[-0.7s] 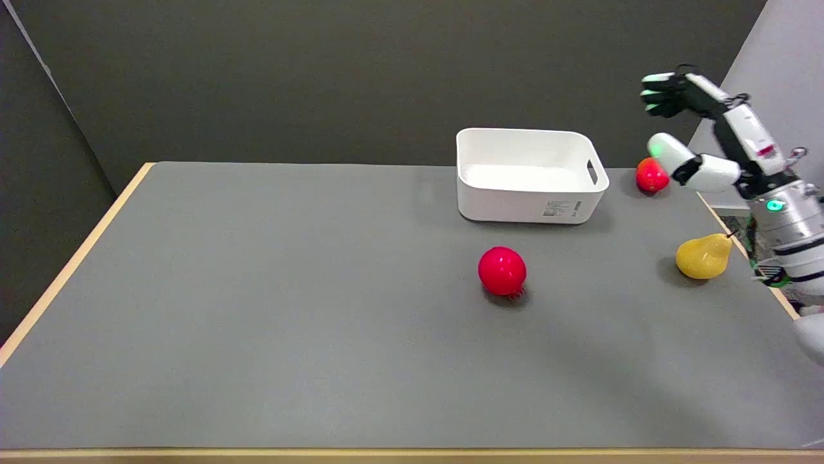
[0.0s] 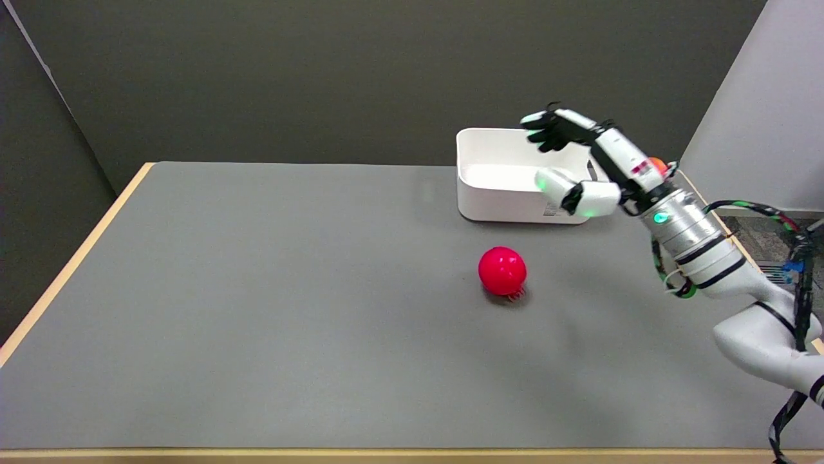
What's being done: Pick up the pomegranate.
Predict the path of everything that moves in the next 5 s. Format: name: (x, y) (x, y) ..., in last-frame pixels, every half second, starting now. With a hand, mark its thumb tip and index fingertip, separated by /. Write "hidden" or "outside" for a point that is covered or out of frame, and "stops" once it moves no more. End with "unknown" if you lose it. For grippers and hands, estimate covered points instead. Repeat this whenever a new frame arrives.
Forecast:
red pomegranate: (502, 272) (502, 272) (502, 272) (502, 272) (502, 272) (502, 272) (502, 272) (502, 272) (503, 277) (503, 286) (505, 251)
five-fingered robot hand: (539, 178)/(523, 122) (520, 209)/(506, 150) (501, 239)/(490, 178) (489, 261)/(479, 200) (488, 270)/(478, 215) (492, 281)/(482, 229) (494, 287)/(480, 236) (496, 294)/(479, 242) (496, 304)/(483, 251) (495, 317)/(489, 262) (494, 284)/(495, 226)

